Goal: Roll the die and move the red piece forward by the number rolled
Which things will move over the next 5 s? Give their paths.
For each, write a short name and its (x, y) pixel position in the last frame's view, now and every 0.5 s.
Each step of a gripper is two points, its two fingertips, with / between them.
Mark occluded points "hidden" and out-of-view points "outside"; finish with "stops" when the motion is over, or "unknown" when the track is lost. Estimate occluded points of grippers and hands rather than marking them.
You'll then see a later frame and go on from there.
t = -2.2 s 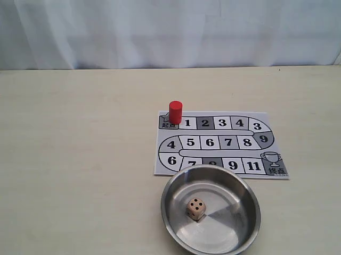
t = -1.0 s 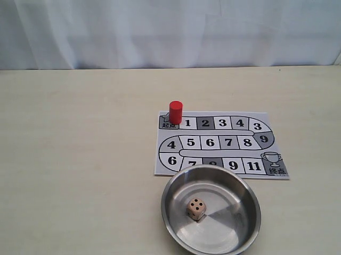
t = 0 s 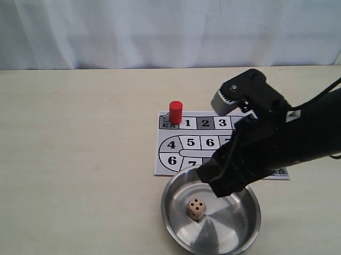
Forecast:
robot's right gripper: (200, 175)/(220, 157) (189, 196)/(209, 178) (187, 206)/(206, 190) (187, 215)/(206, 199) (186, 211)/(205, 196) (189, 209)/(202, 199) (188, 185)/(202, 174) (255, 136)/(271, 132) (293, 124)/(309, 119) (233, 135)/(262, 130) (222, 128)/(250, 119)

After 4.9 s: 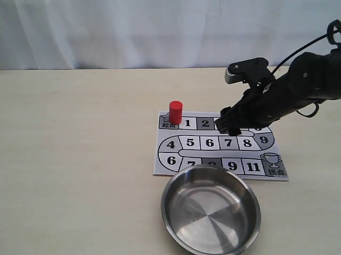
red cylinder game piece: (175, 113) (175, 113) (175, 113) (175, 113) (175, 113) (175, 113) (176, 113) (178, 111) (186, 107) (186, 110) (190, 100)
robot's right gripper: (219, 128)/(247, 120) (223, 128)/(251, 119) (219, 128)/(247, 121) (198, 110)/(224, 105) (165, 107)/(189, 98) (161, 107)/(185, 100) (162, 112)/(186, 104) (168, 111)/(181, 107) (177, 104)/(190, 101) (177, 112)/(190, 108) (183, 98)/(197, 95)

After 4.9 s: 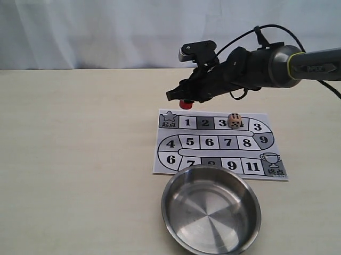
red cylinder game piece: (186, 98) (204, 106) (206, 107) (216, 107) (220, 112) (224, 107) (247, 108) (254, 111) (251, 115) (254, 117) (260, 120)
robot's right gripper: (178, 96)/(192, 93) (196, 103)/(209, 101) (197, 111)/(210, 108) (210, 105)/(223, 101) (211, 113)/(223, 109) (211, 100)/(225, 97) (246, 102)/(260, 100) (244, 111)/(258, 110) (243, 113)/(257, 111) (244, 110)/(258, 108) (255, 118)/(270, 117)

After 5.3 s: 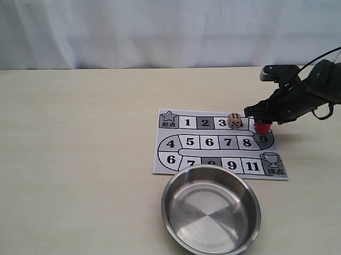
red cylinder game piece: (264, 122) (270, 126) (264, 132) stops
robot's right gripper: (255, 119)/(270, 118) (261, 122)/(276, 121) (255, 129)/(270, 128) (255, 129)/(271, 128) (252, 116)/(279, 115) (279, 89)/(281, 89) (329, 81)/(331, 80) outside outside stops

